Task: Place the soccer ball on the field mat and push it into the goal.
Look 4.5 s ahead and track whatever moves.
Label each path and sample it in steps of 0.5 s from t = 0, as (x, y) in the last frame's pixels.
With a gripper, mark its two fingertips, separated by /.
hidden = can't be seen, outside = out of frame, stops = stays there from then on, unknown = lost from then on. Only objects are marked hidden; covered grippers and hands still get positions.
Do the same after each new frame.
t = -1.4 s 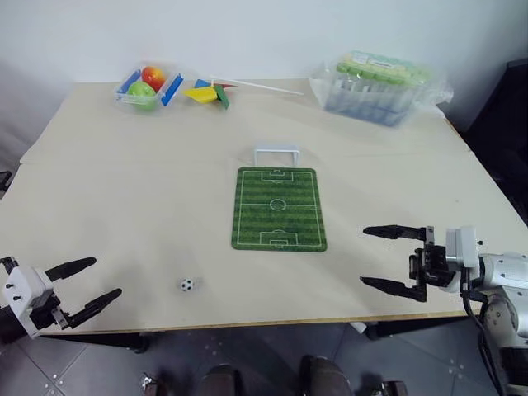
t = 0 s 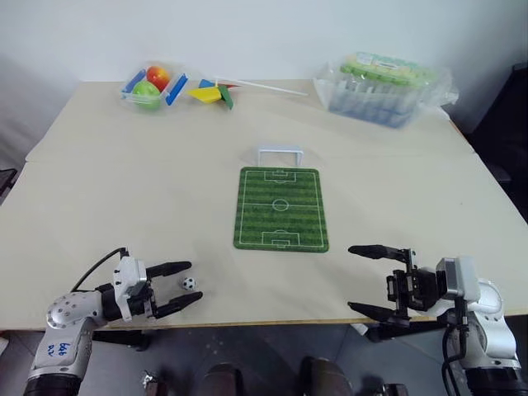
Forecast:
small black and white soccer ball: (189, 284) (229, 255) (278, 236) (284, 239) (288, 241) (288, 241) (288, 241) (288, 241) (290, 202) (295, 166)
left gripper: (191, 264)/(202, 294) (235, 243)/(240, 261) (285, 230)/(288, 244) (292, 228)/(296, 249) (297, 220)/(303, 246) (242, 241)/(245, 265) (254, 260)/(256, 269) (287, 249)/(288, 254) (251, 190)/(253, 194) (209, 162)/(213, 165)
right gripper: (348, 249)/(347, 304) (367, 251)/(361, 302) (386, 250)/(375, 296) (385, 253)/(371, 300) (382, 259)/(367, 305) (384, 256)/(370, 301) (393, 246)/(376, 288) (394, 249)/(377, 292) (404, 238)/(377, 273) (416, 218)/(380, 245)

